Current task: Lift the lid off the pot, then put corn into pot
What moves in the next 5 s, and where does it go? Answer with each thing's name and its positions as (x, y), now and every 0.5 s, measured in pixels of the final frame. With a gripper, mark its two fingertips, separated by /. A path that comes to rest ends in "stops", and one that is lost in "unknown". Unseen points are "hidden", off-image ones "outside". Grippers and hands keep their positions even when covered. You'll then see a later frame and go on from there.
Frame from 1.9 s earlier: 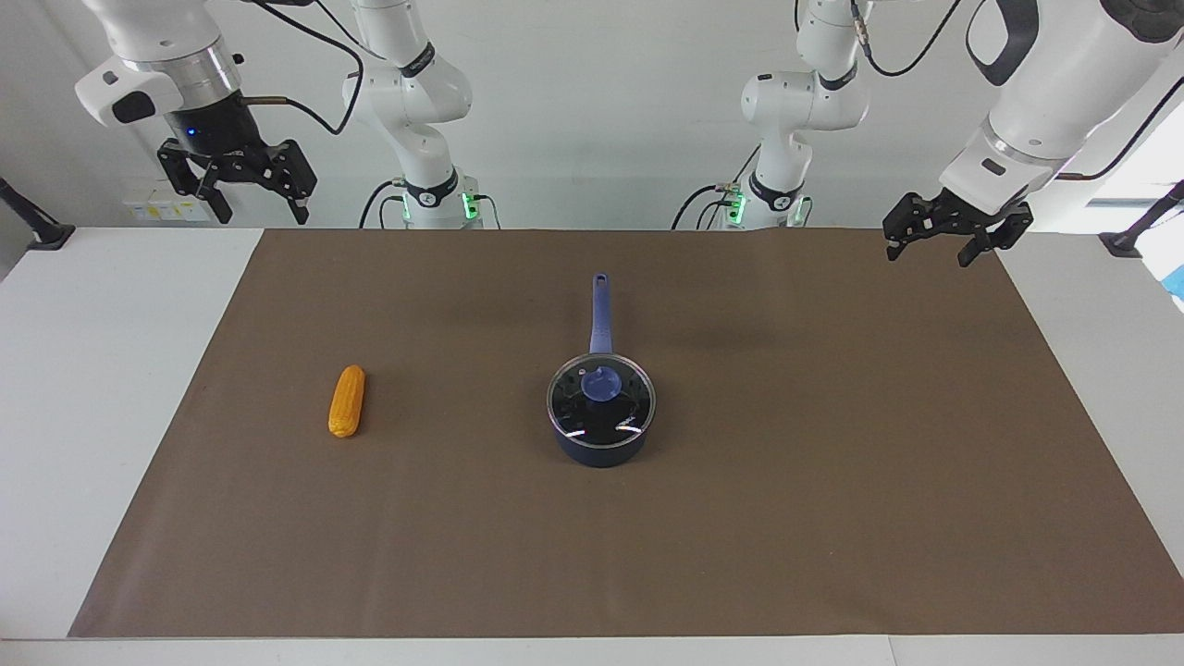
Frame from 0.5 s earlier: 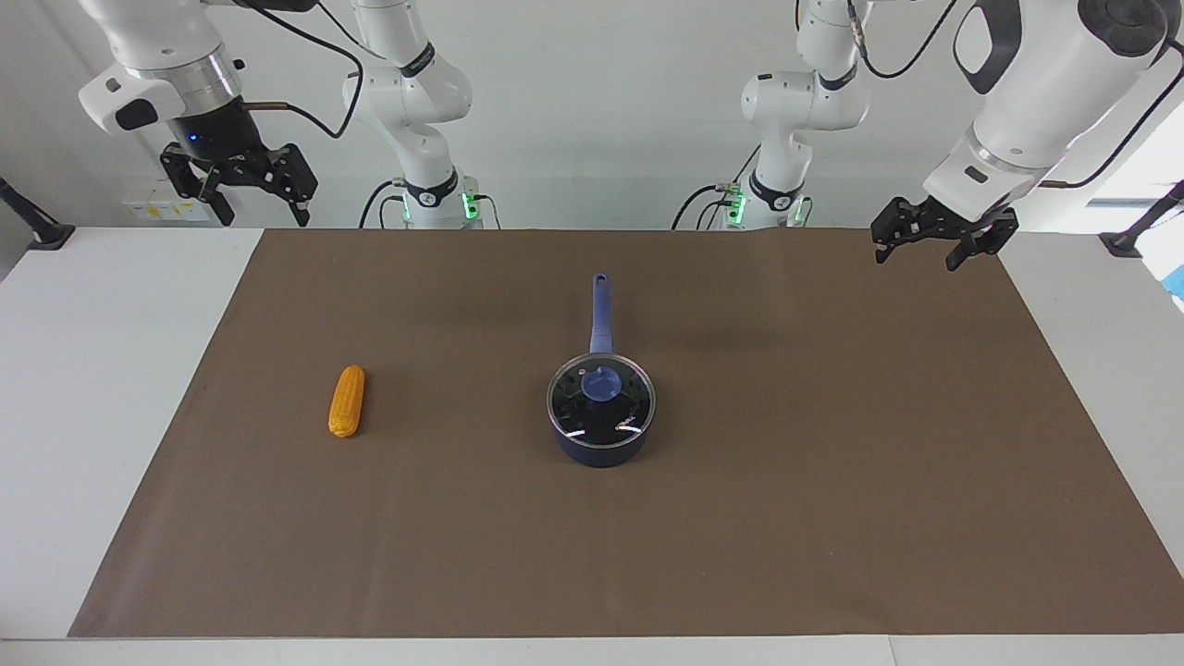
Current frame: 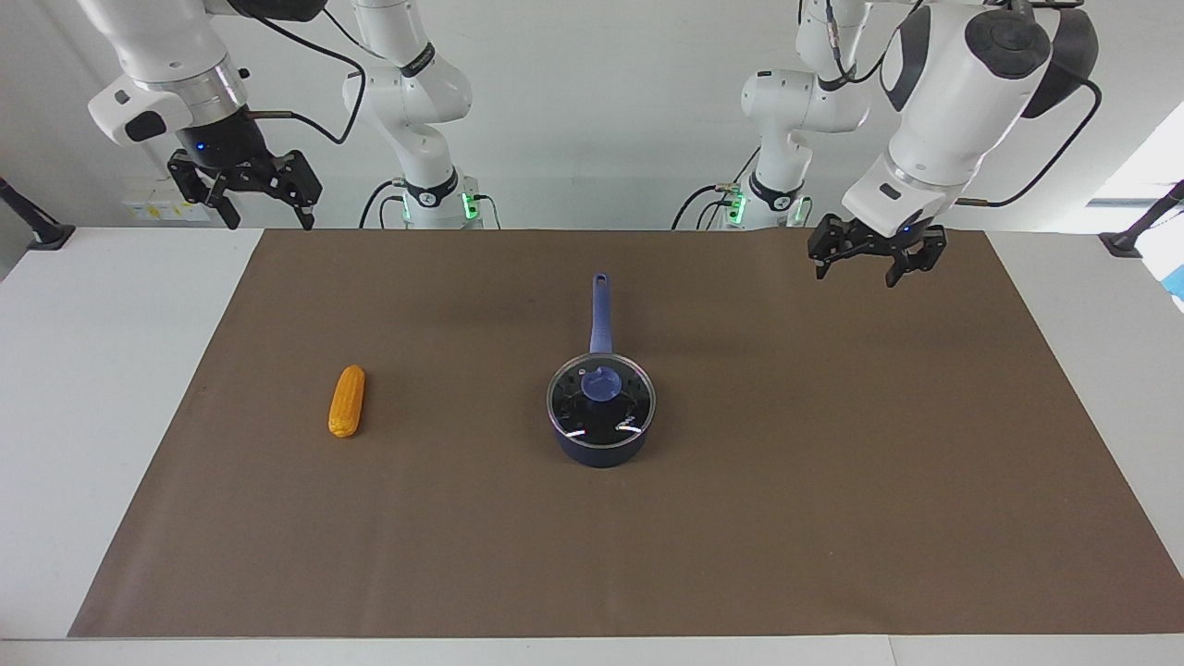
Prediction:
robot's left gripper: (826, 274)/(891, 281) (745, 310)/(807, 314) (670, 360)/(727, 357) (629, 391)/(687, 384) (578, 412)/(633, 404) (581, 414)/(635, 404) (582, 407)/(636, 396) (580, 402)/(634, 391) (577, 398)/(631, 387) (584, 397)/(621, 388) (585, 393)/(620, 385)
robot's right gripper: (237, 225)/(307, 226) (241, 245)/(310, 247) (274, 315)/(336, 316) (298, 378)/(356, 378) (318, 401)/(371, 401) (324, 406)/(375, 406) (324, 410)/(375, 411) (328, 413)/(365, 413) (337, 414)/(358, 414) stops

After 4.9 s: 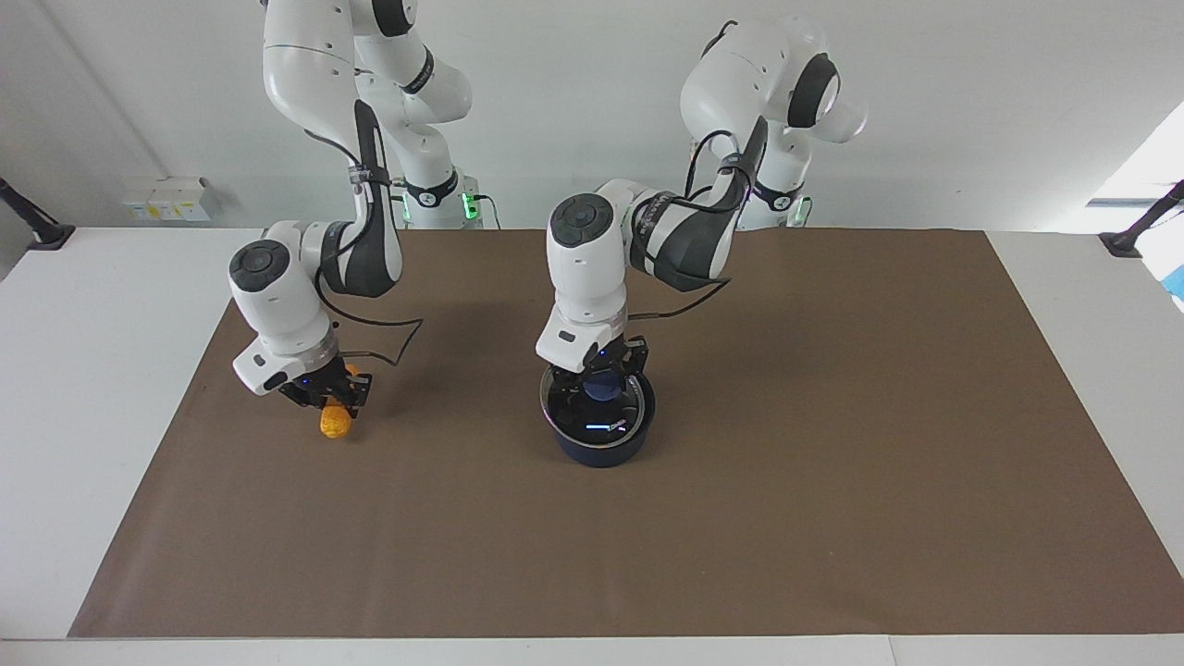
orange corn cob: (342, 401) (342, 399) (334, 359) (373, 354) (496, 364) (578, 382) (598, 401) (599, 409) stops
glass lid with blue knob: (594, 400) (594, 394) (654, 398) (707, 401) (801, 398) (864, 394) (874, 387) stops
robot's left gripper: (585, 396)/(620, 388) (594, 383)/(630, 375) (654, 393)/(690, 381) (746, 392)/(781, 379) (819, 395)/(852, 380) (865, 395)/(896, 381) (874, 383)/(902, 372) (869, 378)/(898, 369) (862, 380)/(910, 366) (851, 385)/(904, 371) (848, 345)/(906, 340)
robot's right gripper: (330, 414)/(352, 414) (325, 400)/(348, 400) (331, 363)/(356, 361) (418, 350)/(442, 351) (520, 359)/(544, 362) (572, 385)/(595, 388) (590, 410)/(612, 413) stops

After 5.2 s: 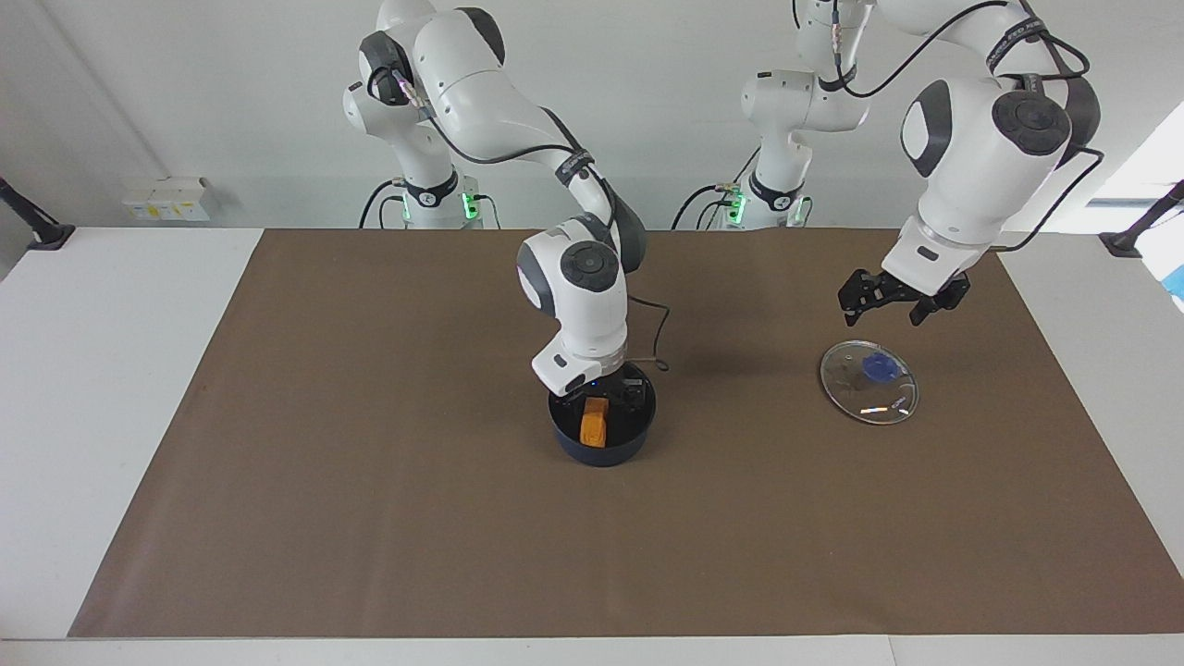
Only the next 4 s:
robot's left gripper: (854, 319)/(914, 318) (873, 277)/(938, 280) (883, 271)/(949, 275) (889, 268)/(957, 272) stops
robot's right gripper: (575, 413)/(622, 417) (561, 394)/(617, 398) (482, 359)/(544, 366) (402, 306)/(467, 311) (337, 255)/(404, 260) (295, 185)/(365, 188) (286, 183)/(356, 187) (273, 178)/(343, 180) (269, 192)/(339, 194)

